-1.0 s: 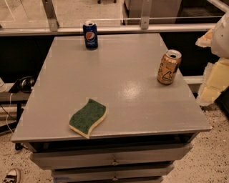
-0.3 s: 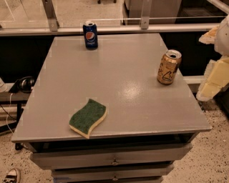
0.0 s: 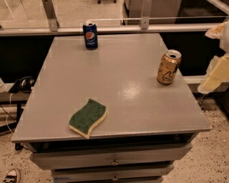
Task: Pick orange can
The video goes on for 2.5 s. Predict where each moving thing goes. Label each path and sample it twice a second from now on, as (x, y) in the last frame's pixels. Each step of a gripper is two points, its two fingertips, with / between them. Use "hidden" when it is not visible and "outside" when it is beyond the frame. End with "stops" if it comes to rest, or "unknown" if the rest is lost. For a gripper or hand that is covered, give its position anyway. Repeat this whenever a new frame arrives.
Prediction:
white gripper with yellow fingers: (200, 90)/(206, 34) (199, 81)/(214, 33) (191, 75)/(214, 38) (182, 75)/(204, 45) (174, 76)/(194, 50) (166, 76)/(183, 54)

